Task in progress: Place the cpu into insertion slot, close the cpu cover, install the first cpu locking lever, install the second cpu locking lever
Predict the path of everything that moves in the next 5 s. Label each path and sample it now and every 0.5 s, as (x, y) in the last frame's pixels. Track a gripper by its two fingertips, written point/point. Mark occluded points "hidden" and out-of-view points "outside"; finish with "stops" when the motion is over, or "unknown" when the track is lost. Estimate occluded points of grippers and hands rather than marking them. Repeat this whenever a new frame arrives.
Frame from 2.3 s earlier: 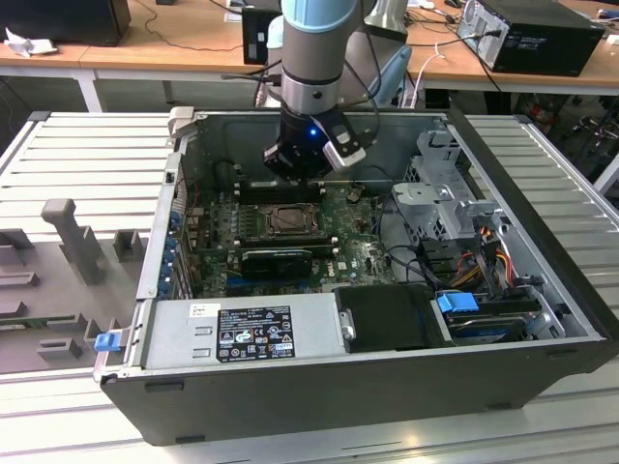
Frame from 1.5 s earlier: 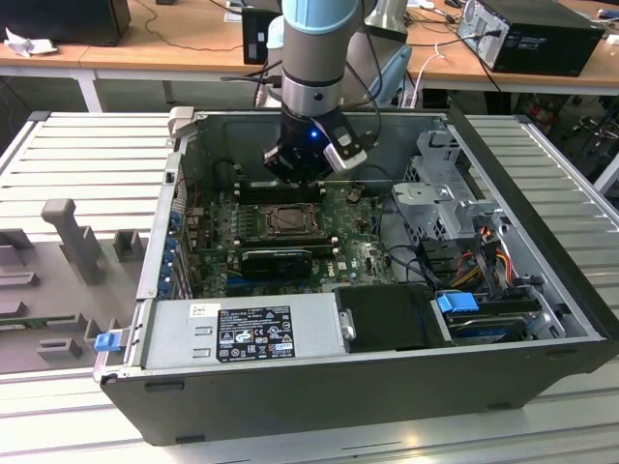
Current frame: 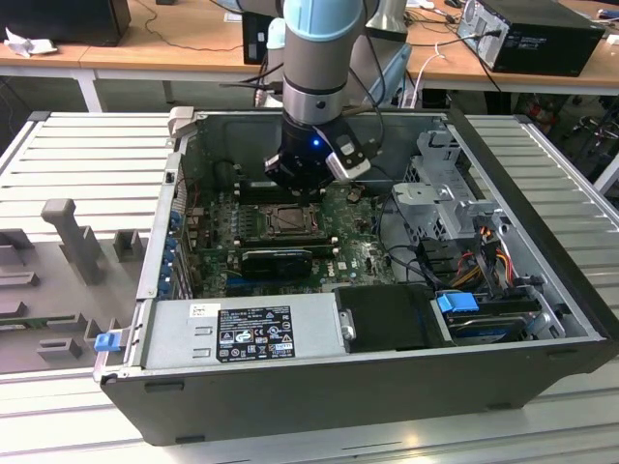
gripper: (303, 205)/(302, 206) (303, 206)/(303, 206) (304, 201)/(303, 201) (304, 206)/(304, 206) (305, 212)/(305, 212) (306, 212)/(306, 212) (305, 214)/(305, 214) (306, 222)/(306, 222) (301, 225)/(300, 225) (280, 228)/(280, 228) (275, 234)/(274, 234)

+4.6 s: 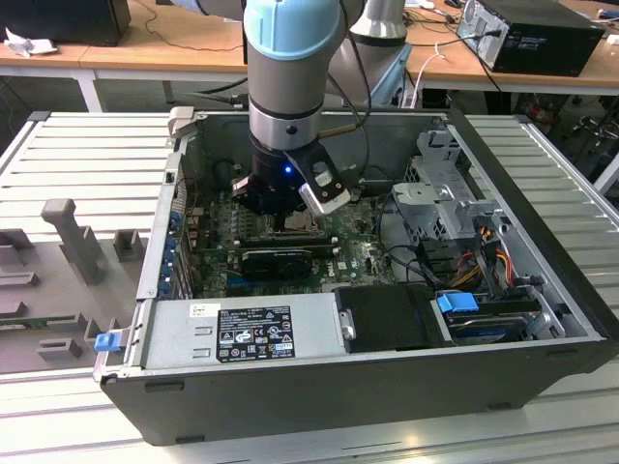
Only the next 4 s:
gripper: (278, 228)/(278, 228) (275, 235)/(274, 235) (273, 237)/(273, 237) (270, 237)/(270, 237) (270, 238)/(270, 238) (269, 239)/(268, 239) (267, 238)/(266, 238) stops

